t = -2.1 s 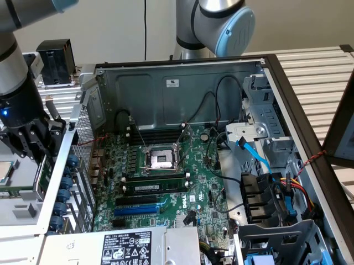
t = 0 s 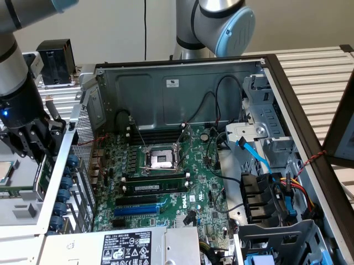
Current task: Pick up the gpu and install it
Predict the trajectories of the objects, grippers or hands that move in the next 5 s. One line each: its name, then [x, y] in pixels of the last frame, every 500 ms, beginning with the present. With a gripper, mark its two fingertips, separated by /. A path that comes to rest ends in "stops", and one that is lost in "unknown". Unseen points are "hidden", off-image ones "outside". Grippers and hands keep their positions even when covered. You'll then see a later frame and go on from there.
green graphics card with black fan: [47, 165] [47, 165] [47, 165] [47, 165] [47, 164] [45, 162] [42, 153] [38, 143] [35, 133] [32, 123] [27, 115]
black two-finger gripper: [44, 167]/[52, 167] [44, 167]/[52, 167] [45, 168]/[52, 168] [45, 168]/[53, 168] [44, 167]/[52, 167] [44, 165]/[51, 165] [41, 156]/[49, 156] [37, 146]/[45, 146] [33, 136]/[42, 136] [29, 126]/[38, 126] [25, 119]/[34, 119]

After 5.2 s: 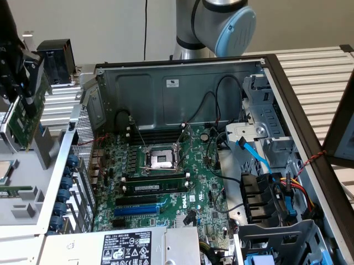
green graphics card with black fan: [26, 112] [29, 100] [33, 89] [36, 81] [40, 72] [48, 68] [56, 64] [64, 59] [72, 55] [80, 53] [83, 53]
black two-finger gripper: [23, 115]/[32, 115] [26, 103]/[35, 103] [29, 92]/[39, 92] [33, 83]/[43, 83] [37, 75]/[47, 75] [45, 70]/[55, 70] [54, 66]/[64, 66] [62, 61]/[72, 61] [71, 57]/[81, 57] [78, 55]/[89, 55] [82, 54]/[93, 54]

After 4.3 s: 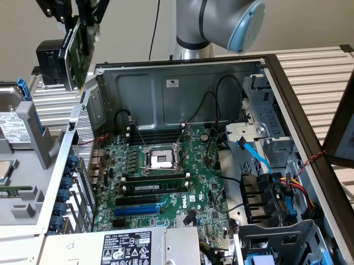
green graphics card with black fan: [78, 54] [82, 53] [86, 53] [91, 54] [98, 54] [105, 54] [113, 54] [126, 56] [138, 58] [147, 63] [149, 65]
black two-finger gripper: [76, 55]/[87, 55] [80, 54]/[91, 54] [85, 54]/[96, 53] [90, 54]/[101, 53] [96, 54]/[107, 53] [103, 54]/[114, 53] [110, 54]/[121, 54] [123, 57]/[134, 56] [135, 59]/[147, 59] [143, 64]/[155, 64] [144, 66]/[156, 66]

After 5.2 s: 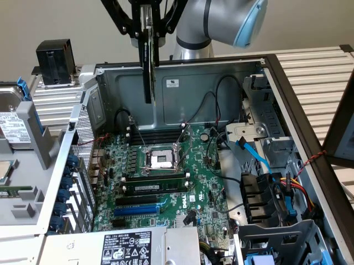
black two-finger gripper: [145, 66]/[157, 66] [146, 67]/[158, 67] [147, 68]/[159, 68] [148, 69]/[160, 68] [148, 71]/[160, 70] [149, 72]/[160, 71] [149, 74]/[160, 73] [150, 76]/[160, 74] [151, 78]/[160, 75] [152, 79]/[160, 75] [153, 80]/[160, 76]

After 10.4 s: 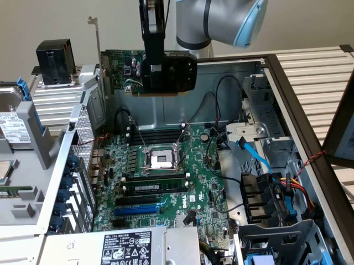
green graphics card with black fan: [149, 71] [148, 72] [145, 73] [144, 77] [143, 83] [142, 89] [142, 94] [141, 101] [139, 108] [139, 111] [139, 113]
black two-finger gripper: [157, 86]/[157, 81] [156, 87]/[156, 81] [153, 88]/[153, 82] [151, 92]/[151, 86] [150, 98]/[150, 93] [150, 104]/[149, 99] [149, 110]/[149, 104] [149, 117]/[148, 112] [147, 123]/[146, 118] [146, 126]/[146, 121] [146, 128]/[145, 123]

